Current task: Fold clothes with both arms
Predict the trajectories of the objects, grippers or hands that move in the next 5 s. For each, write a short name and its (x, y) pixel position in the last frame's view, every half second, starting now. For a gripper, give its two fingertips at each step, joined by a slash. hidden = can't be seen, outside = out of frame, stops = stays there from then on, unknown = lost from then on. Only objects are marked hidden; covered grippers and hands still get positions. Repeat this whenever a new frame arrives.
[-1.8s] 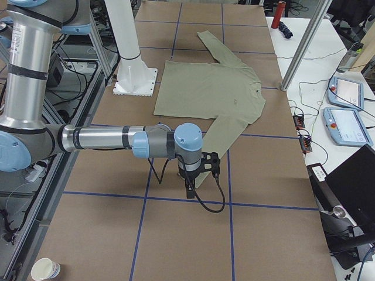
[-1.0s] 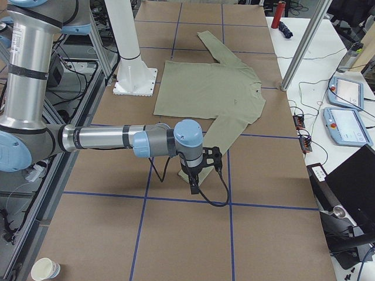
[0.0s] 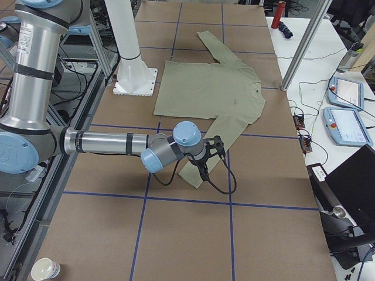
olive green long-sleeved shirt: (213, 98) (213, 98) (213, 98) (213, 98) (213, 98) (213, 97) (213, 96) (213, 94) (212, 92) (212, 89) (212, 87)
robot's right gripper: (202, 158)/(207, 177) (205, 165)/(208, 182) (205, 171)/(206, 186) (199, 176)/(199, 190) (196, 178)/(196, 190) (197, 177)/(197, 178) (202, 160)/(202, 161) (221, 121)/(221, 122) (237, 80)/(237, 80) (241, 57)/(241, 57) (233, 52)/(233, 53)

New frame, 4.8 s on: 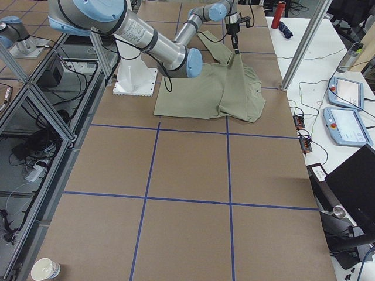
robot's left gripper: outside outside outside outside outside (217, 3)/(212, 7) (208, 16)/(202, 21) (203, 24)/(197, 29) (201, 28)/(195, 33) (202, 31)/(196, 35) (202, 32)/(196, 36)
robot's right gripper: (236, 54)/(236, 54) (231, 49)/(231, 49) (232, 49)/(232, 50) (233, 46)/(232, 53) (241, 55)/(240, 63) (249, 71)/(253, 80) (247, 95)/(253, 106) (244, 101)/(249, 112) stops

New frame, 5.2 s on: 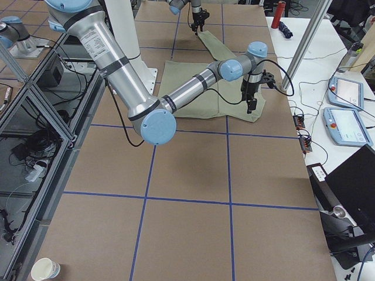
robot's left gripper: (201, 33)/(196, 36) (199, 35)/(199, 36) (209, 32)/(208, 33) (229, 29)/(229, 29) (239, 35)/(239, 35) (241, 52)/(241, 52) (226, 75)/(226, 75) (217, 88)/(217, 88) (216, 90)/(216, 90) (215, 90)/(214, 92) (217, 75)/(212, 79)

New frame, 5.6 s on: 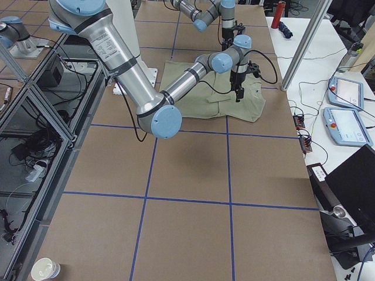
robot's left gripper: (233, 47)/(228, 52) (237, 35)/(231, 39) stops
robot's right gripper: (231, 88)/(235, 97) (227, 80)/(229, 87) (222, 85)/(224, 89) (220, 88)/(222, 91) (221, 91)/(222, 93) (220, 91)/(222, 93) (220, 90)/(221, 92) (219, 90)/(220, 92) (218, 92)/(219, 93) (222, 95)/(222, 95) (227, 105)/(227, 105)

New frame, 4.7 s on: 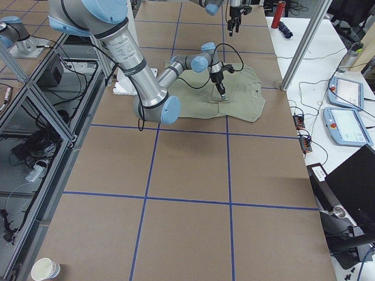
robot's left gripper: (236, 34)/(231, 37) (236, 33)/(230, 37) (236, 33)/(230, 37) (232, 31)/(227, 35) (212, 32)/(209, 35) (195, 39)/(195, 41) (184, 43)/(185, 44) (178, 48)/(180, 49) (174, 54)/(176, 56) (170, 59)/(172, 61) (167, 61)/(168, 64)
robot's right gripper: (223, 99)/(223, 99) (228, 107)/(228, 107) (228, 107)/(229, 108) (225, 95)/(229, 103) (209, 90)/(207, 101) (191, 87)/(187, 100) (182, 91)/(175, 103) (178, 92)/(171, 104) (175, 92)/(168, 105) stops

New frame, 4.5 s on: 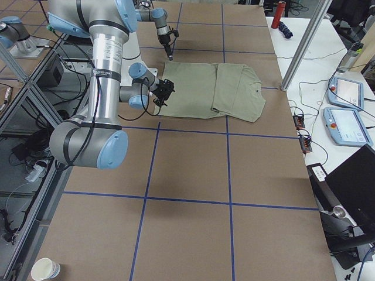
robot's right gripper: (174, 92)/(167, 105) (174, 92)/(167, 105) (174, 92)/(167, 105) (174, 92)/(167, 105) (174, 92)/(167, 105) (174, 92)/(167, 105) (172, 94)/(165, 107) (166, 103)/(159, 115) (161, 105)/(155, 116) (157, 108)/(153, 118) (156, 109)/(153, 117)

